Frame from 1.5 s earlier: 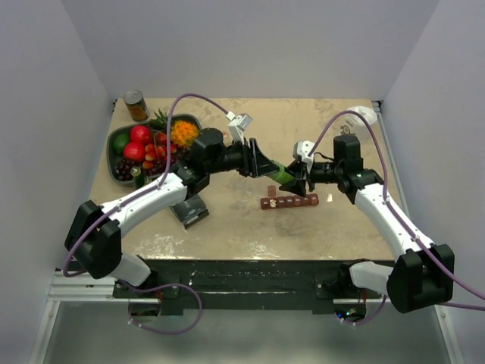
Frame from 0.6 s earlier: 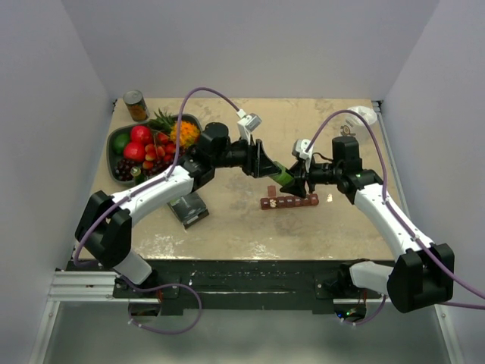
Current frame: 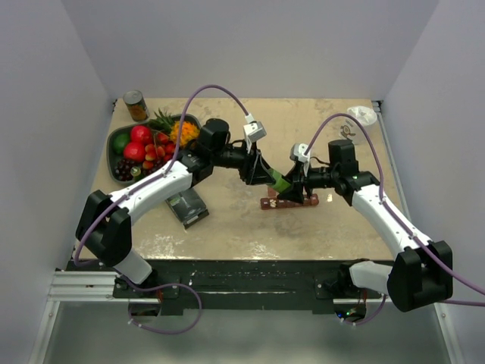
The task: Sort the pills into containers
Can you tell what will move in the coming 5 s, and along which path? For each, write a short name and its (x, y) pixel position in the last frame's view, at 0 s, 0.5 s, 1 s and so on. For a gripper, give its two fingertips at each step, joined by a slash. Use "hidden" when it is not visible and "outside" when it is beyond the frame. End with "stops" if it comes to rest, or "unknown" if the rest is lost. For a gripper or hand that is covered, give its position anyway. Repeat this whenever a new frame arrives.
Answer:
robot's left gripper: (272, 172)/(275, 182) (268, 173)/(273, 184) (257, 184)/(264, 197) (243, 173)/(255, 190) (249, 169)/(266, 172) (263, 172)/(276, 174) (264, 173)/(274, 176) (267, 173)/(271, 180) (264, 172)/(269, 185) (241, 148)/(254, 163) (228, 157)/(243, 163)

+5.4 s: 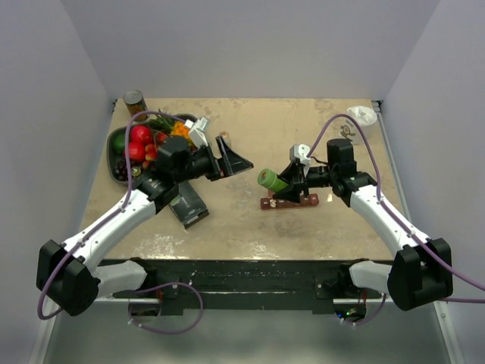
robot's left gripper: (237, 169)/(252, 164) (252, 174)/(267, 169) (260, 178)/(273, 175) (263, 178)/(273, 179) (264, 175)/(267, 182) (263, 170)/(263, 180) (260, 172)/(260, 186) (247, 169)/(250, 188) (230, 164)/(241, 182) (239, 165)/(251, 166) (248, 166)/(263, 163)
robot's right gripper: (273, 195)/(274, 181) (273, 194)/(274, 180) (273, 194)/(274, 180) (273, 196)/(274, 182) (270, 197)/(269, 186) (267, 195)/(264, 185) (264, 196)/(260, 186) (265, 194)/(262, 181) (271, 188)/(272, 172) (278, 185)/(281, 169) (278, 187)/(281, 171)

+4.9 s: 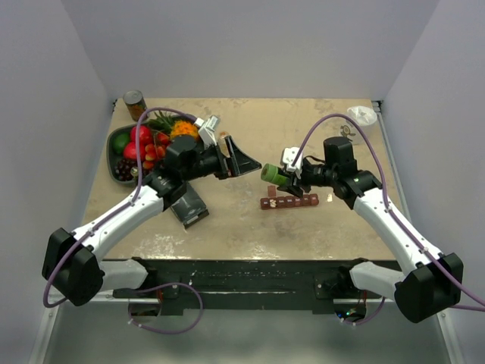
green pill bottle: (277, 175) (276, 177) (275, 180) (275, 182) (273, 185) (266, 188) (266, 186) (263, 189) (262, 193) (259, 197) (257, 199)
robot's left gripper: (246, 168)/(260, 165) (257, 170)/(273, 166) (264, 174)/(274, 171) (267, 176)/(275, 175) (265, 181)/(271, 184) (262, 178)/(266, 188) (252, 168)/(260, 183) (251, 174)/(259, 184) (256, 182)/(261, 189) (255, 188)/(255, 202) (249, 176)/(250, 204)
robot's right gripper: (278, 187)/(281, 171) (277, 188)/(280, 172) (277, 189)/(279, 173) (278, 191)/(281, 176) (273, 200)/(274, 186) (266, 204)/(265, 193) (266, 200)/(265, 186) (265, 201)/(264, 187) (265, 201)/(265, 187) (262, 212)/(259, 199) (260, 213)/(254, 201)

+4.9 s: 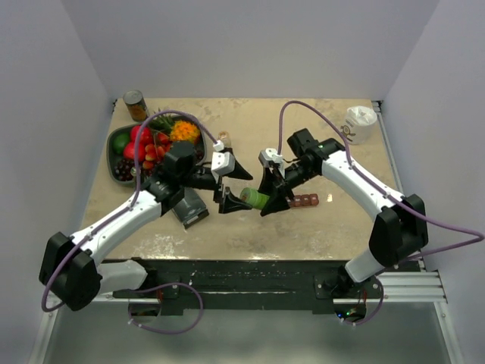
green pill bottle: (256, 199) (259, 199) (264, 170) (263, 173) (262, 177) (260, 178) (259, 180) (258, 182) (252, 186) (250, 189) (256, 178)
robot's left gripper: (252, 178)/(252, 205) (238, 163)/(245, 186) (240, 164)/(251, 163) (249, 164)/(263, 163) (240, 168)/(253, 172) (237, 184)/(248, 191) (243, 180)/(249, 190) (247, 179)/(250, 183) (243, 179)/(245, 192) (230, 164)/(237, 196) (224, 163)/(236, 171)
robot's right gripper: (261, 213)/(255, 201) (264, 211)/(260, 197) (266, 181)/(268, 165) (266, 182)/(269, 166) (265, 186)/(268, 171) (261, 185)/(264, 170) (259, 190)/(260, 175) (259, 192)/(259, 177) (253, 199)/(251, 188) (253, 202)/(248, 193) (259, 190)/(258, 175)

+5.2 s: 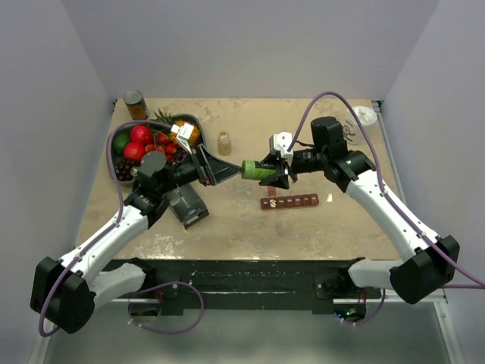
green pill bottle: (258, 171) (258, 173) (256, 181) (252, 190) (251, 189) (252, 187) (252, 188) (252, 189) (252, 189) (245, 186) (218, 184)
robot's left gripper: (233, 167)/(241, 168) (245, 170)/(249, 169) (247, 171)/(251, 174) (241, 165)/(243, 194) (229, 160)/(237, 169) (242, 180)/(252, 178) (246, 178)/(250, 187) (232, 158)/(239, 176) (245, 182)/(250, 194) (241, 185)/(246, 190) (190, 184)/(204, 185)
robot's right gripper: (260, 181)/(259, 165) (258, 184)/(258, 167) (257, 187)/(257, 172) (251, 202)/(248, 190) (252, 200)/(251, 187) (253, 198)/(253, 185) (252, 199)/(251, 185) (252, 201)/(251, 188) (253, 202)/(251, 189) (253, 206)/(253, 181) (273, 182)/(282, 159)

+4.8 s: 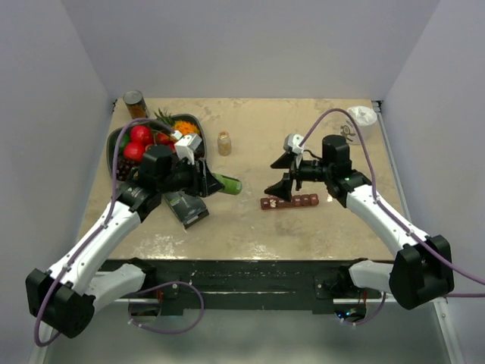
green pill bottle: (226, 184) (203, 184) (202, 178) (202, 178) (202, 178) hidden hidden hidden hidden hidden hidden
robot's left gripper: (213, 183)/(223, 185) (190, 182)/(204, 183) (193, 173)/(207, 175) (189, 167)/(211, 171) (194, 150)/(218, 158) (226, 172)/(242, 181) (233, 184)/(248, 190) (242, 182)/(256, 186) stops
robot's right gripper: (265, 190)/(271, 166) (274, 182)/(284, 160) (278, 184)/(288, 160) (290, 213)/(289, 186) (294, 213)/(293, 187) (298, 215)/(296, 189) (302, 218)/(299, 195) (300, 217)/(298, 195) (296, 214)/(294, 198) (295, 211)/(294, 200) (293, 213)/(292, 202)

